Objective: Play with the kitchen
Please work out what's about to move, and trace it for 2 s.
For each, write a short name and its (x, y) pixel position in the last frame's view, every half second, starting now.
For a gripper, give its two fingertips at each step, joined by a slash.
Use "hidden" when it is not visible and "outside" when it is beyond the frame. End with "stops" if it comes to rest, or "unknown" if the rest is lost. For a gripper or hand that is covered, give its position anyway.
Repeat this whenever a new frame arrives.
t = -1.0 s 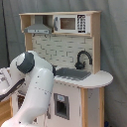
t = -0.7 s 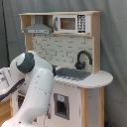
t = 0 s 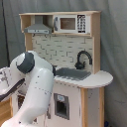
white robot gripper: (19, 76)/(20, 81) (20, 76)/(19, 81) (16, 77)/(15, 83) (9, 78)/(9, 86) (2, 80)/(2, 88)

